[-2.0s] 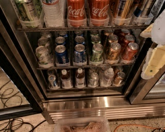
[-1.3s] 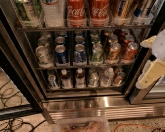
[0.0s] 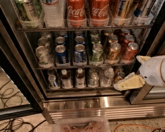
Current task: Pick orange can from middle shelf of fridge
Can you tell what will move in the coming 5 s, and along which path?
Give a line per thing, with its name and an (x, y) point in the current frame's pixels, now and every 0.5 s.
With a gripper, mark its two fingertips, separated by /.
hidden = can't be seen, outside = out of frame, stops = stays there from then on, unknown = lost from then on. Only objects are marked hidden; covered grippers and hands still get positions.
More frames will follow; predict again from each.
robot gripper: (115, 87)/(137, 57) (113, 84)/(136, 58) (111, 80)/(135, 59) (111, 76)/(130, 63) (118, 75)/(130, 69) (122, 77)/(135, 71) (115, 80)/(137, 70) (110, 81)/(139, 68) (110, 77)/(135, 66) (111, 69)/(130, 62) (108, 66)/(127, 59)

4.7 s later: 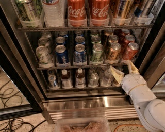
robot gripper: (111, 67)/(128, 61) (107, 65)/(127, 58) (104, 64)/(124, 56) (103, 62)/(122, 54) (104, 59)/(122, 53) (105, 58)/(122, 52) (104, 56)/(121, 52) (104, 56)/(121, 51) (104, 55)/(120, 51) stops

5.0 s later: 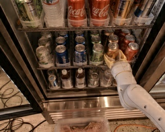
orange can: (112, 52) (112, 52) (112, 51) (113, 49) (116, 47) (123, 54) (121, 58) (112, 55) (118, 54) (116, 56) (115, 59)
orange can: (111, 45) (111, 45) (111, 45) (111, 45) (111, 46) (112, 50) (112, 52) (112, 52) (112, 52) hidden hidden
orange can: (107, 38) (107, 38) (107, 38) (107, 38) (108, 39) (109, 42) (110, 45) stops
robot gripper: (105, 54)/(119, 50) (105, 54)/(119, 50) (105, 53)/(119, 49) (106, 51)/(121, 47) (109, 48)/(125, 44) (116, 56)/(132, 49) (115, 62)/(129, 53) (105, 59)/(119, 49) (111, 58)/(123, 48) (111, 61)/(122, 50) (111, 64)/(121, 51)

